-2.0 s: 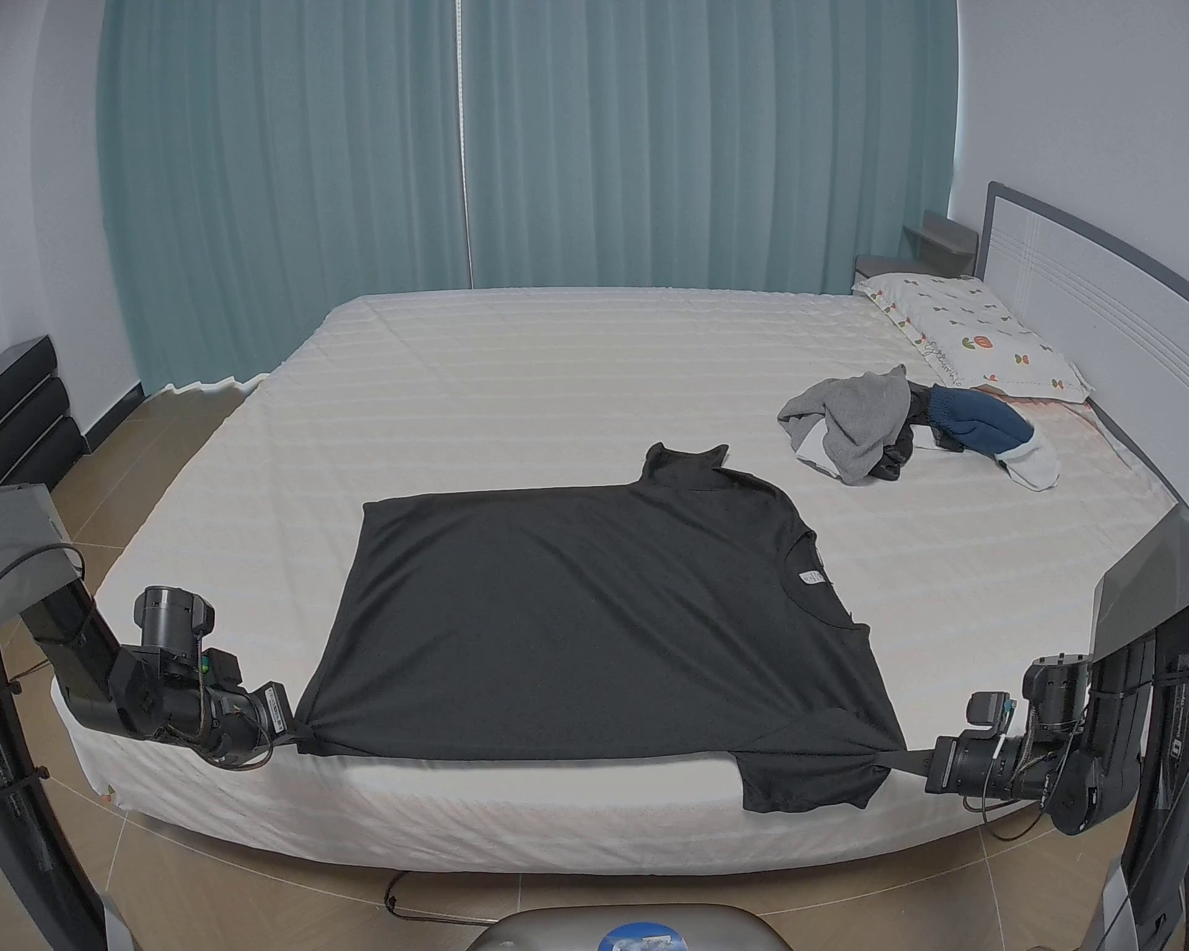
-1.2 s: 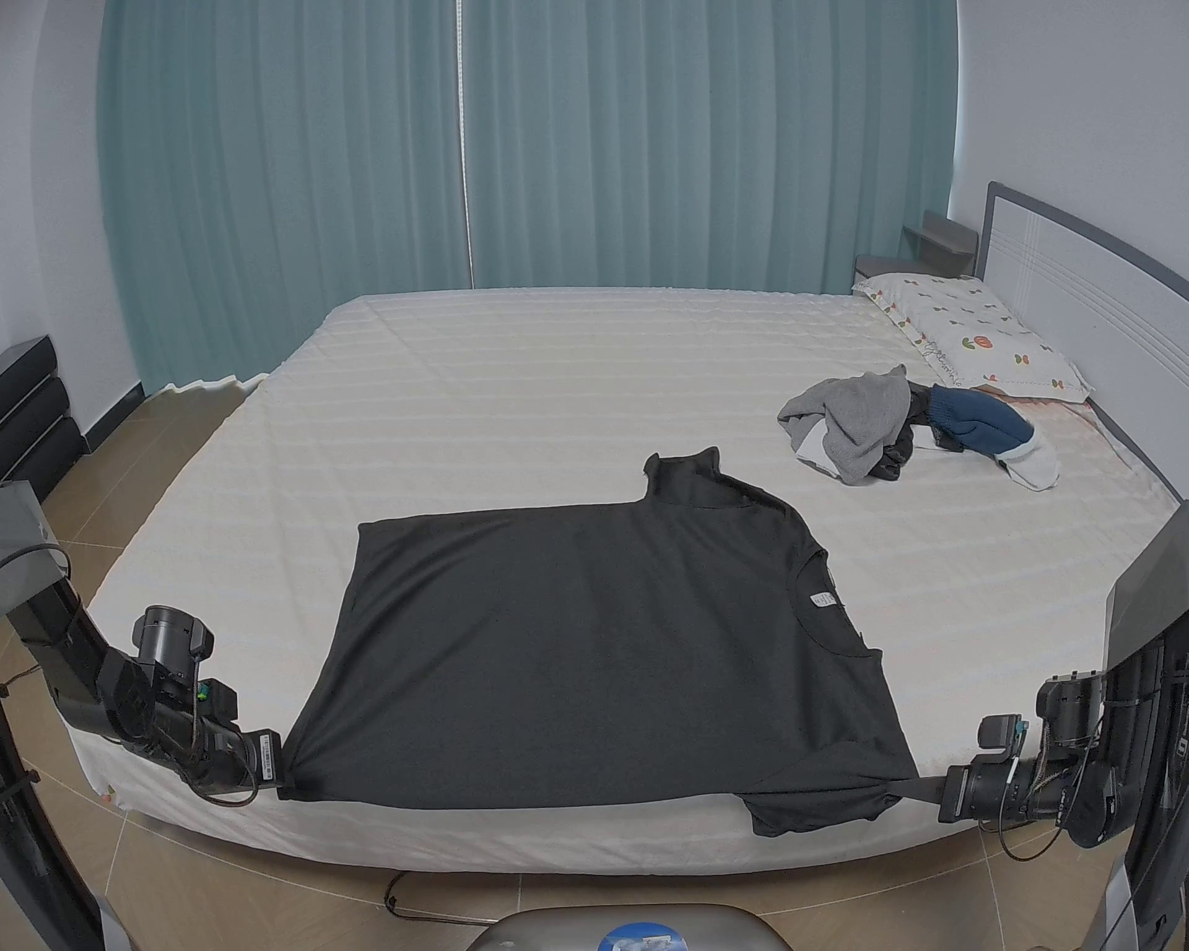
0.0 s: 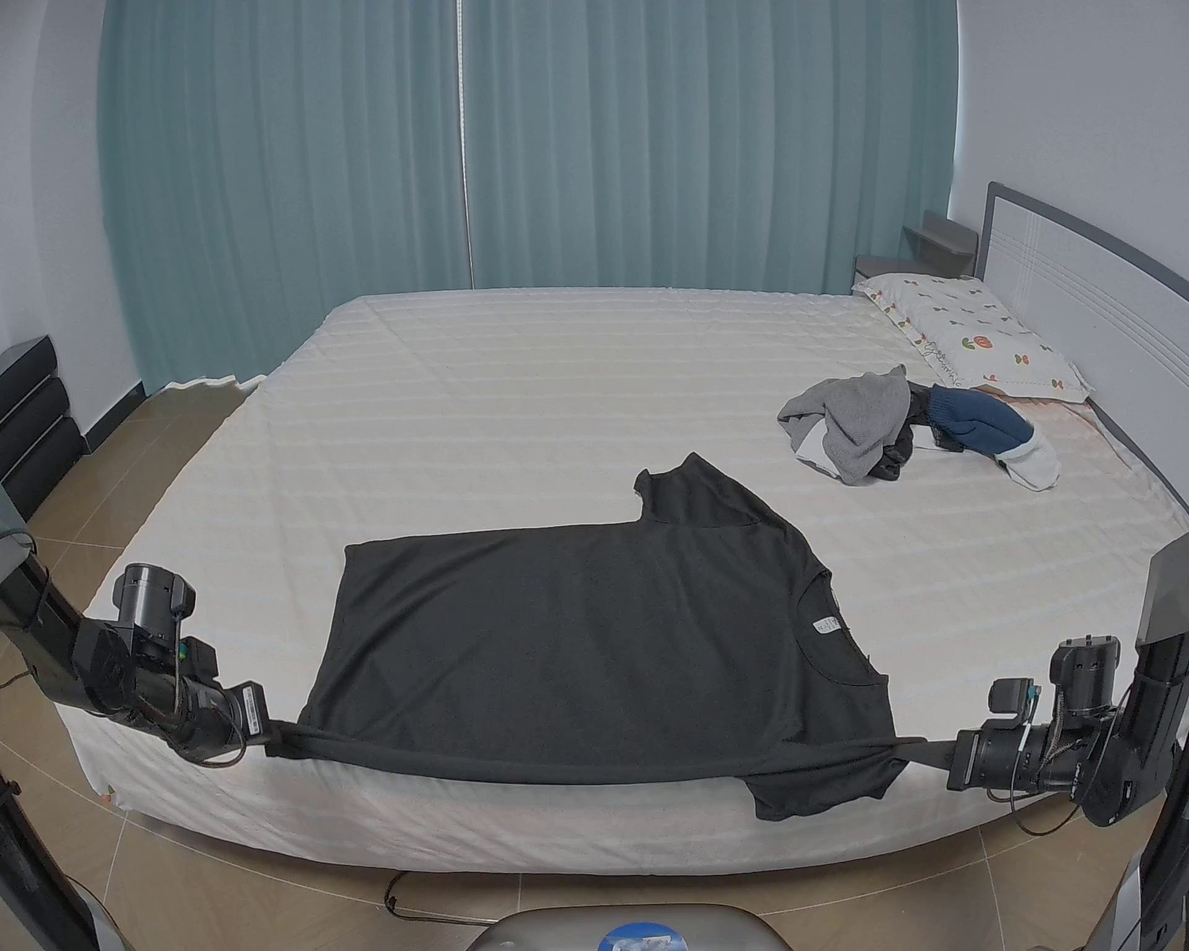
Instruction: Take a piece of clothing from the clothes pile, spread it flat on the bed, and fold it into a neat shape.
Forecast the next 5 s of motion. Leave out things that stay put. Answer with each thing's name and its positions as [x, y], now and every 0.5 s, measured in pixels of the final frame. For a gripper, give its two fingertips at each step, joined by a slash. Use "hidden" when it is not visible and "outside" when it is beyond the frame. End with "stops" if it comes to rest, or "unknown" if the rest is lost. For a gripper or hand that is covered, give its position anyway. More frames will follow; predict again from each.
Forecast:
black T-shirt: [598, 652] [598, 641] [600, 636] [600, 634] [600, 633] [600, 635] [601, 658] [602, 684] stops
robot's left gripper: [275, 730]/[279, 728] [285, 673]/[289, 671] [306, 661]/[309, 659] [316, 665]/[320, 663] [303, 680]/[355, 647] [289, 670]/[345, 625] [286, 662]/[339, 611] [326, 707]/[393, 658] [356, 758]/[429, 718] [344, 729]/[410, 683] [335, 688]/[391, 633]
robot's right gripper: [899, 734]/[901, 733] [883, 674]/[885, 674] [864, 652]/[867, 652] [855, 640]/[858, 641] [835, 635]/[866, 648] [857, 597]/[891, 639] [870, 591]/[897, 645] [868, 600]/[896, 655] [861, 613]/[890, 667] stops

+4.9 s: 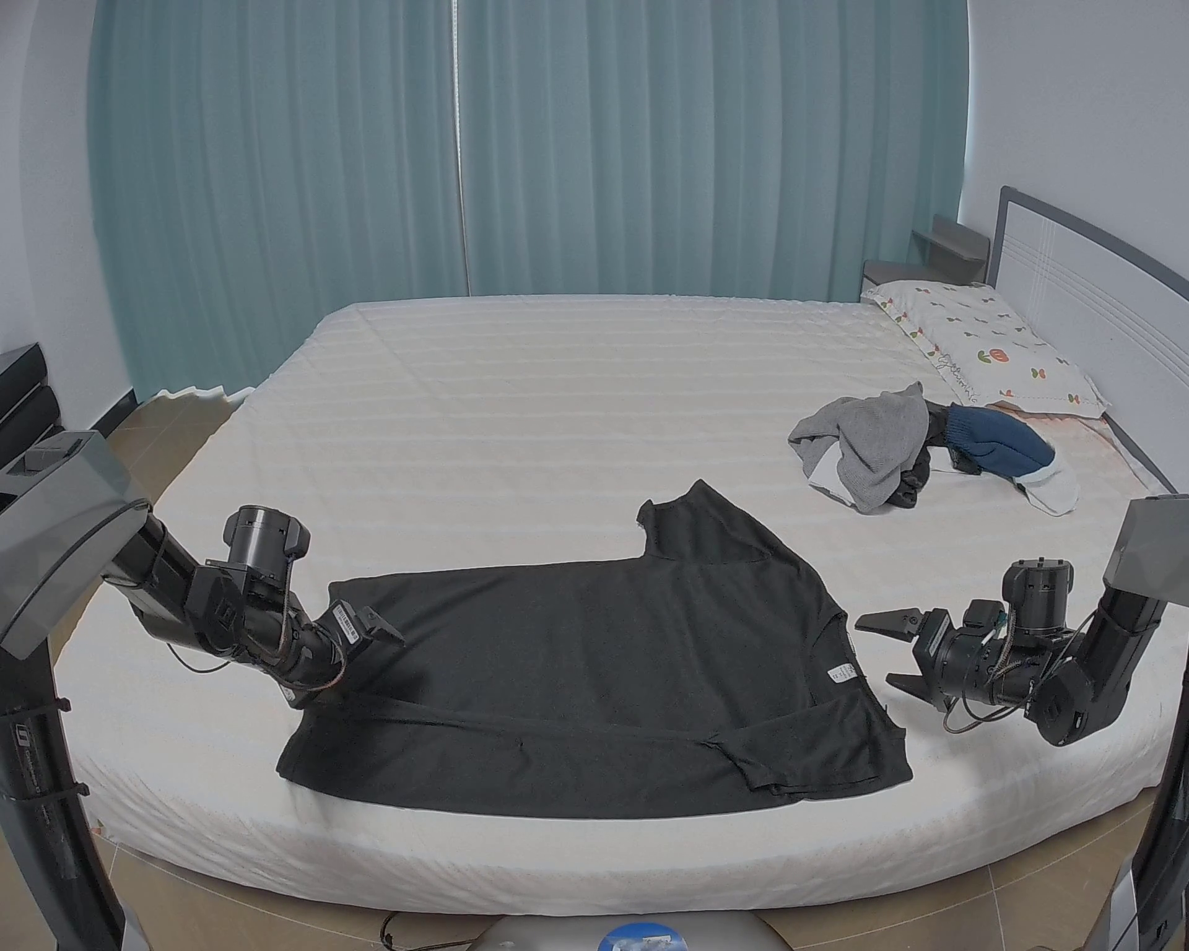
robot's left gripper: [339, 694]/[396, 640] [316, 666]/[364, 604] [299, 693]/[355, 643] [312, 695]/[352, 660] [325, 685]/[328, 682] [321, 681]/[325, 678] [320, 681]/[324, 678] [306, 681]/[309, 678] [274, 689]/[277, 686] [260, 707]/[263, 704] [246, 749]/[250, 747]
robot's right gripper: [863, 615]/[892, 669] [863, 616]/[891, 670] [864, 617]/[893, 670] [864, 617]/[895, 669] [843, 639]/[884, 677] [825, 662]/[873, 684] [851, 692]/[854, 692] [878, 667]/[880, 669] [893, 669]/[896, 670] [905, 680]/[907, 682] [919, 699]/[921, 700]

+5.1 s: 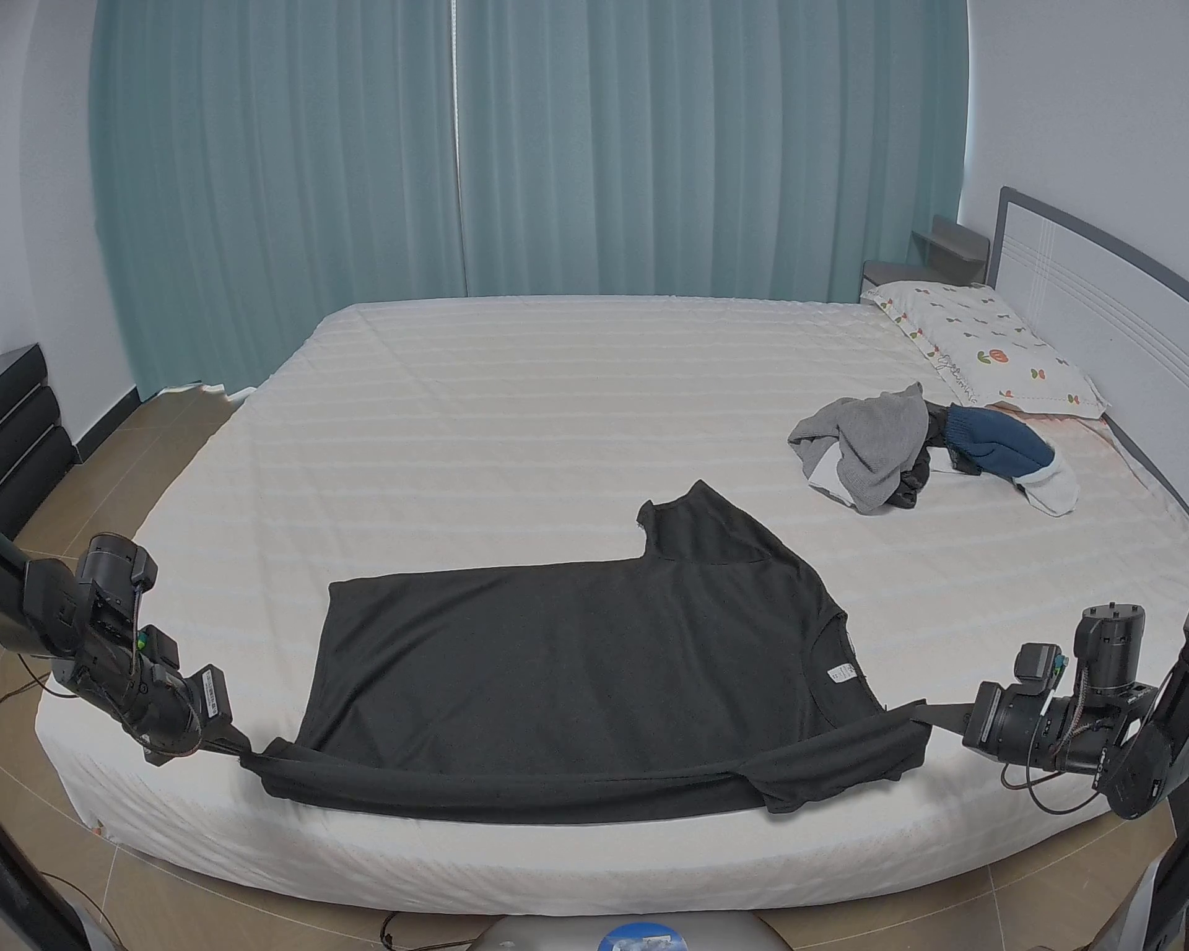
black T-shirt: [598, 685] [598, 688] [599, 685] [601, 684] [602, 684] [602, 684] [602, 684] [622, 685] [626, 706] stops
robot's left gripper: [245, 752]/[249, 750] [243, 746]/[247, 744] [253, 721]/[256, 719] [277, 713]/[280, 711] [292, 712]/[305, 704] [266, 722]/[327, 678] [253, 711]/[304, 649] [250, 711]/[300, 649] [262, 704]/[313, 642] [296, 654]/[346, 598] [331, 617]/[376, 572]
robot's right gripper: [921, 706]/[923, 707] [928, 729]/[930, 730] [907, 695]/[910, 696] [887, 676]/[889, 677] [872, 676]/[876, 678] [860, 645]/[900, 674] [876, 621]/[909, 664] [873, 627]/[905, 669] [870, 629]/[903, 670] stops

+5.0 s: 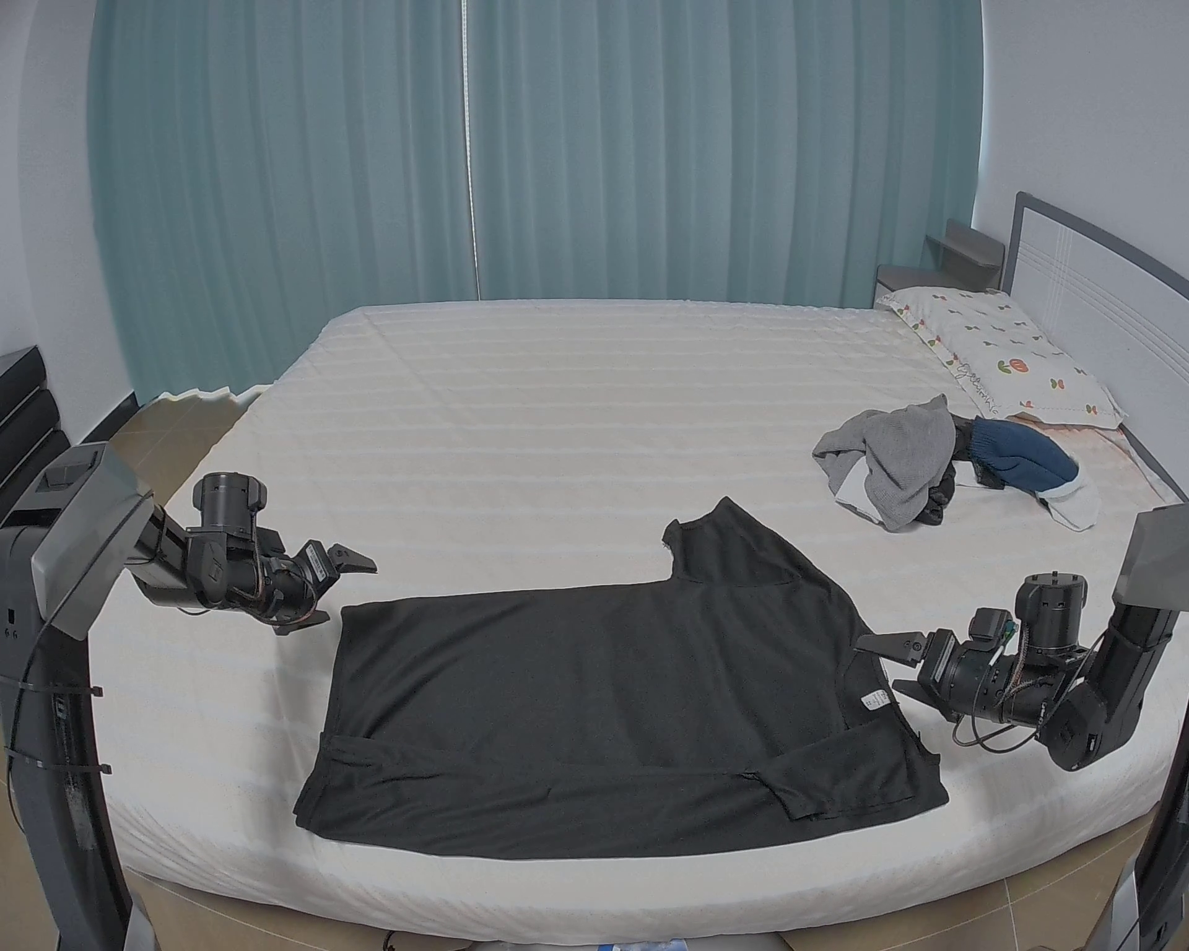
robot's left gripper: [331, 617]/[376, 572] [341, 623]/[386, 583] [353, 607]/[356, 605] [340, 584]/[342, 581] [337, 588]/[340, 586] [337, 590]/[339, 587] [337, 587]/[339, 584] [330, 580]/[332, 577] [317, 566]/[319, 564] [314, 580]/[317, 578] [305, 612]/[308, 610]
robot's right gripper: [863, 635]/[897, 676] [862, 637]/[896, 677] [861, 633]/[895, 674] [840, 587]/[878, 627] [817, 547]/[863, 575] [802, 555]/[832, 568] [821, 560]/[824, 562] [839, 535]/[841, 537] [857, 524]/[859, 526] [864, 540]/[866, 542] [878, 581]/[880, 583]

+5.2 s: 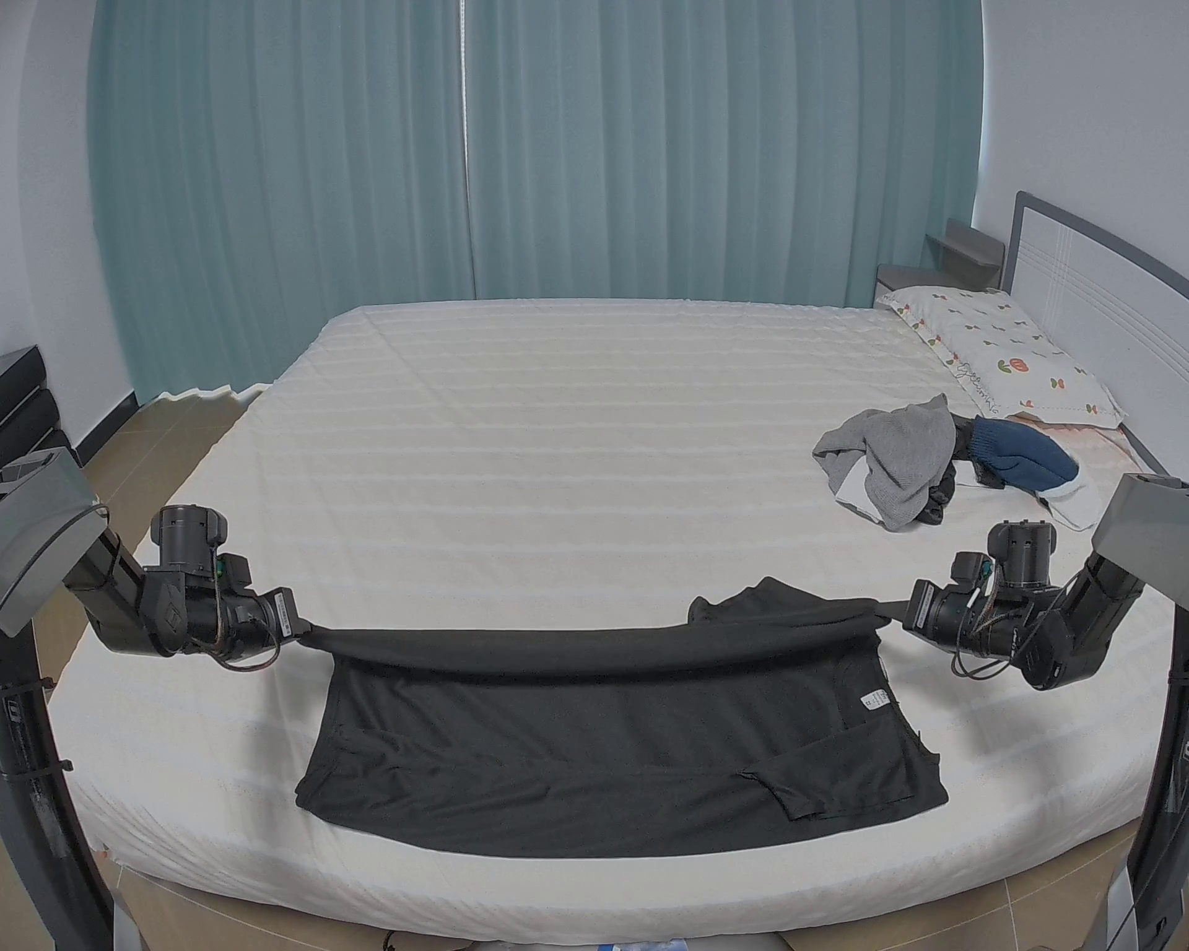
black T-shirt: [621, 730] [622, 749] stops
robot's left gripper: [302, 636]/[306, 635] [302, 700]/[305, 699] [302, 721]/[306, 721] [298, 723]/[302, 722] [296, 733]/[310, 732] [270, 724]/[337, 715] [298, 684]/[355, 643] [321, 689]/[375, 652] [337, 675]/[340, 673] stops
robot's right gripper: [885, 608]/[888, 609] [888, 670]/[891, 670] [886, 690]/[888, 690] [894, 683]/[897, 684] [894, 689]/[896, 690] [880, 660]/[927, 676] [894, 621]/[931, 664] [894, 624]/[928, 670] [888, 617]/[921, 665] [870, 610]/[904, 657] [882, 635]/[884, 638]

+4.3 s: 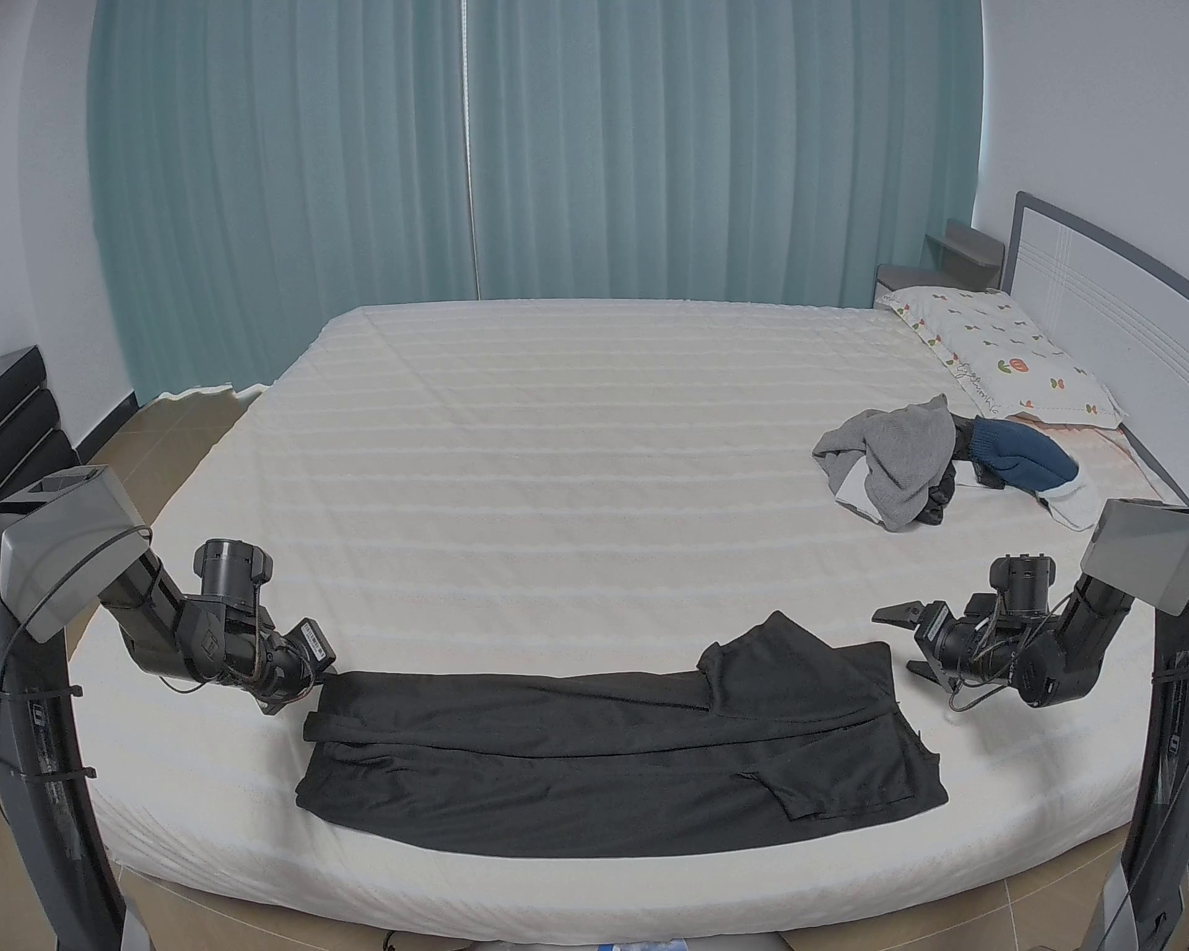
robot's left gripper: [331, 676]/[334, 674] [330, 678]/[333, 675] [330, 679]/[333, 676] [325, 674]/[328, 671] [303, 696]/[353, 646] stops
robot's right gripper: [877, 609]/[909, 657] [876, 631]/[887, 645] [890, 620]/[892, 623] [894, 614]/[896, 617] [882, 586]/[915, 632] [825, 602]/[869, 630] [809, 623]/[856, 642] [828, 647]/[843, 652] [859, 657]/[861, 658] [874, 677]/[876, 677] [869, 692]/[884, 696]

